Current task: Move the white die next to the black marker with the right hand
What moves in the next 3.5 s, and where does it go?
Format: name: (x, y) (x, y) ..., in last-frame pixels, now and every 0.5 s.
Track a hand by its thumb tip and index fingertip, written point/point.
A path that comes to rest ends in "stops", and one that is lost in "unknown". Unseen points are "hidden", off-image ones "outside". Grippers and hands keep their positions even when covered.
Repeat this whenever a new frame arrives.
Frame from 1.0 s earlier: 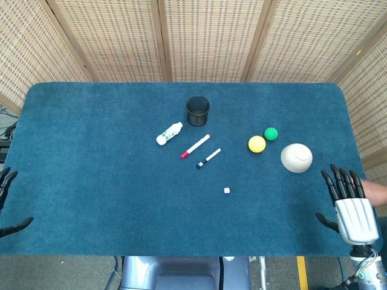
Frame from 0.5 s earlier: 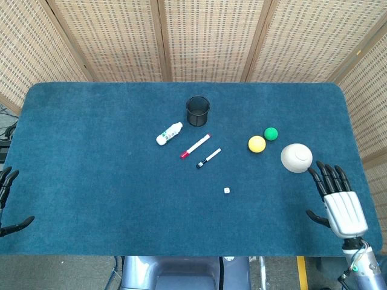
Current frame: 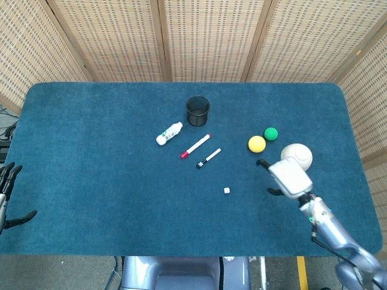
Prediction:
white die: (227, 190) (227, 190) (227, 190) (227, 191) (226, 192) (233, 167) (214, 161) (198, 157)
red-capped marker: (195, 146) (195, 146) (195, 146) (195, 146) (195, 146) (195, 146) (195, 146) (189, 138)
right robot hand: (268, 190)/(257, 164) (238, 193)/(232, 178) (229, 197)/(224, 185) (228, 195)/(224, 187) (228, 196)/(225, 188) (235, 172)/(233, 163) (240, 164)/(227, 126) (256, 170)/(244, 128)

